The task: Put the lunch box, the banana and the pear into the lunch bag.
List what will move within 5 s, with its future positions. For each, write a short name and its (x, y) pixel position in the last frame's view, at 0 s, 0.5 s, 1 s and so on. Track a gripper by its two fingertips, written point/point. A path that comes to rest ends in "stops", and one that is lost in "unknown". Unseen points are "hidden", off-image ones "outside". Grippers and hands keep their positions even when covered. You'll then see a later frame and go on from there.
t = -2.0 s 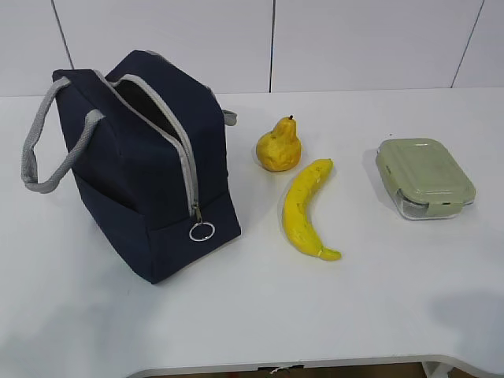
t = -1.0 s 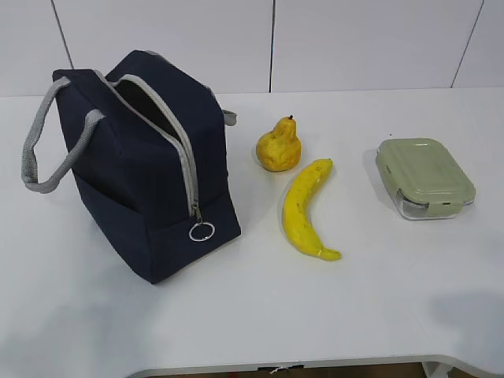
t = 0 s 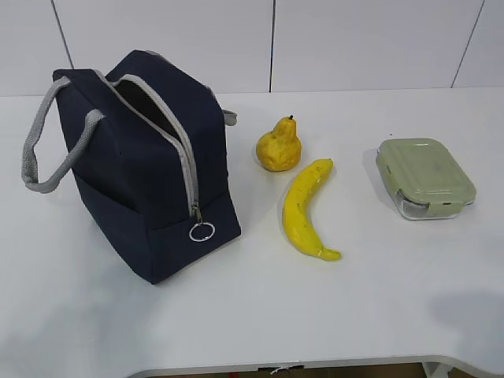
robot's right gripper: outside outside outside outside outside outside outside (497, 89)/outside (502, 92)/outside (500, 85)/outside (482, 109)/(495, 129)

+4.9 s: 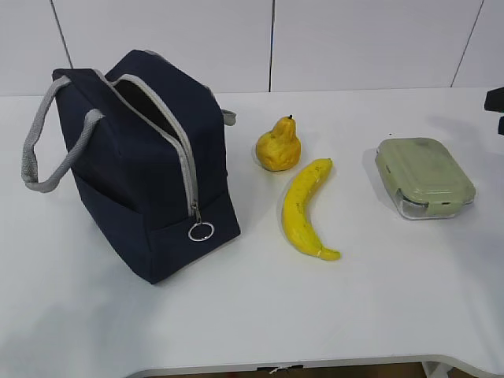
green-lidded lunch box: (425, 178) (425, 178) (425, 178) (425, 178) (425, 178) (425, 178) (425, 178) (424, 178) (419, 178) (414, 179) (414, 179)
robot's right gripper: (486, 104)/(499, 124) (473, 124)/(485, 144) (468, 127)/(478, 150) (470, 138)/(478, 162) (465, 150)/(472, 174) (454, 150)/(462, 174) (445, 150)/(452, 174) (442, 153)/(450, 176) (432, 158)/(441, 180) (432, 165)/(439, 182) (432, 166)/(439, 180)

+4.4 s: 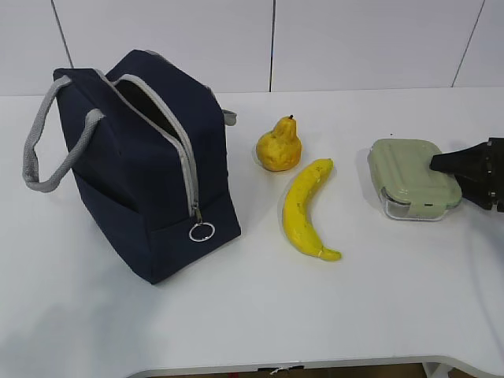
green-lidded lunch box: (414, 179) (414, 179) (414, 179) (415, 177) (420, 167) (428, 148) (435, 130) (434, 117) (425, 112) (418, 112) (419, 107)
robot's left gripper: outside outside outside outside outside outside outside outside (27, 112)/(48, 72) (51, 81)/(76, 47) (29, 89)/(63, 61)
robot's right gripper: (432, 165)/(439, 182) (432, 166)/(439, 181) (432, 166)/(439, 180) (433, 166)/(439, 181) (438, 157)/(445, 173) (448, 133)/(455, 150) (455, 117)/(462, 135) (461, 98)/(467, 118) (442, 91)/(449, 111) (438, 92)/(445, 112) (439, 87)/(446, 106)

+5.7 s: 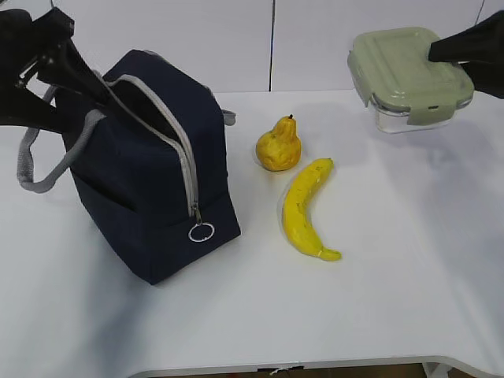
navy lunch bag: (146, 164) (143, 164) (143, 162) (150, 162) (156, 161) (163, 159) (168, 158) (168, 159) (164, 160) (161, 161) (157, 163)
green-lidded lunch box: (409, 79) (367, 42) (294, 29) (215, 36) (184, 56) (180, 89) (182, 120) (181, 155) (175, 170) (171, 173) (169, 174)
robot's left gripper: (73, 124)/(108, 100) (80, 123)/(101, 109) (89, 116)/(95, 112) (101, 110)/(102, 110) (104, 109)/(104, 108) (112, 101)/(112, 100) (113, 96)/(113, 96) (113, 96)/(113, 96) (113, 97)/(113, 96) (108, 101)/(109, 101) (100, 108)/(101, 108)
robot's right gripper: (429, 54)/(437, 74) (385, 8)/(394, 30) outside/(325, 2) outside/(252, 3) outside/(203, 12) (185, 65)/(210, 65) (174, 100)/(194, 84) (166, 155)/(183, 136) (157, 168)/(174, 150) (153, 172)/(171, 152) (147, 168)/(167, 145)

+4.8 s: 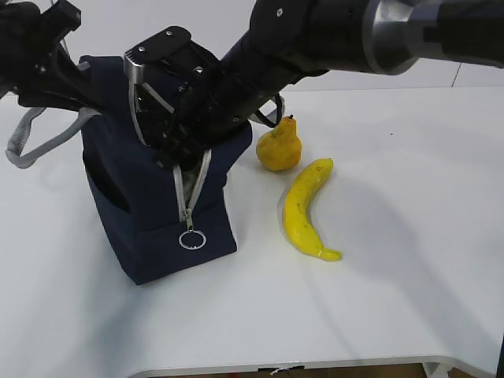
robot's right gripper: (149, 171)/(169, 148) (136, 134)/(158, 110) (161, 79)/(175, 46) (232, 62)/(250, 28) (304, 37)/(343, 20) (320, 91)/(360, 78) (311, 162)/(349, 154) (301, 186)/(337, 178) (287, 212)/(329, 201) (282, 220)/(322, 209) (276, 229)/(316, 215)

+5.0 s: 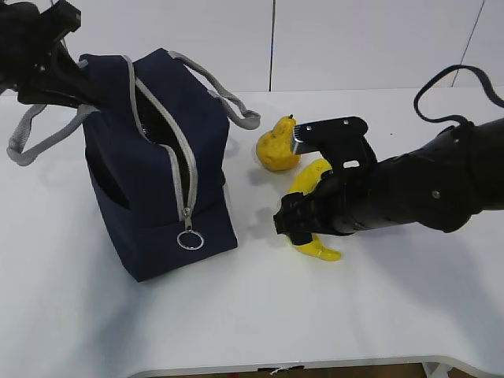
navy lunch bag: (154, 161) (154, 161) (154, 161) (154, 161) (154, 161) (163, 155) (177, 140) stops
yellow banana: (304, 209) (304, 209) (301, 210) (298, 211) (298, 212) (320, 193) (341, 114) (299, 41) (272, 31) (235, 31) (200, 52)
robot's left gripper: (102, 102)/(103, 102) (102, 102)/(103, 101) (102, 102)/(103, 101) (102, 102)/(103, 101) (102, 102)/(103, 101) (111, 88)/(111, 88) (125, 65)/(126, 65) stops
robot's right gripper: (277, 227)/(317, 213) (269, 239)/(308, 224) (270, 245)/(306, 231) (276, 244)/(299, 235) (280, 246)/(299, 238) (301, 233)/(321, 224) (325, 154)/(347, 141) (282, 78)/(307, 66) (245, 37)/(272, 44) (228, 40)/(255, 35) (183, 99)/(206, 84)

